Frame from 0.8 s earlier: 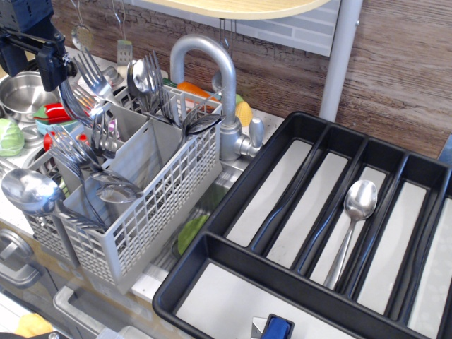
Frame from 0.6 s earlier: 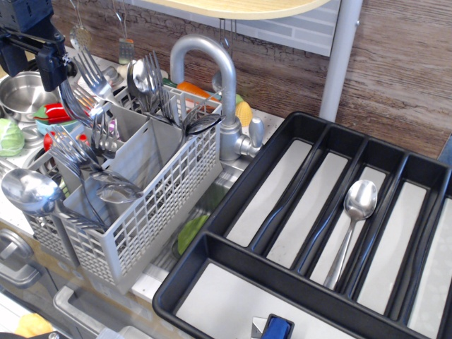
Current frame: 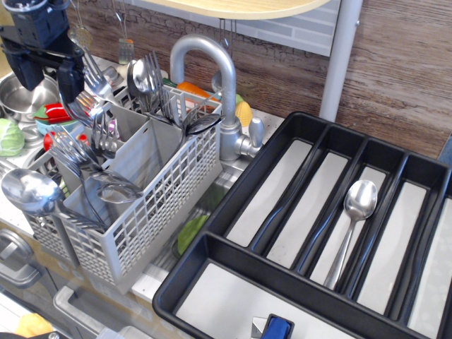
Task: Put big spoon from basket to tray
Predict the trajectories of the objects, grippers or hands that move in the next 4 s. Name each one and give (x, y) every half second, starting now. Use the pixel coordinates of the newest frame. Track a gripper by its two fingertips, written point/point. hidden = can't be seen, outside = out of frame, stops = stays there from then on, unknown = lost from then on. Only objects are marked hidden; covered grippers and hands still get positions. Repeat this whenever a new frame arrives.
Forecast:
silver fork with smooth handle: (96, 130) (96, 129) (94, 122) (93, 115) (84, 90) (163, 59) (232, 63) (287, 120) (310, 172)
black robot gripper: (30, 89)/(69, 103) (28, 94)/(64, 105) (33, 82)/(57, 90) (38, 71)/(51, 76) (32, 40)/(40, 42) outside outside outside (271, 135)/(281, 138)

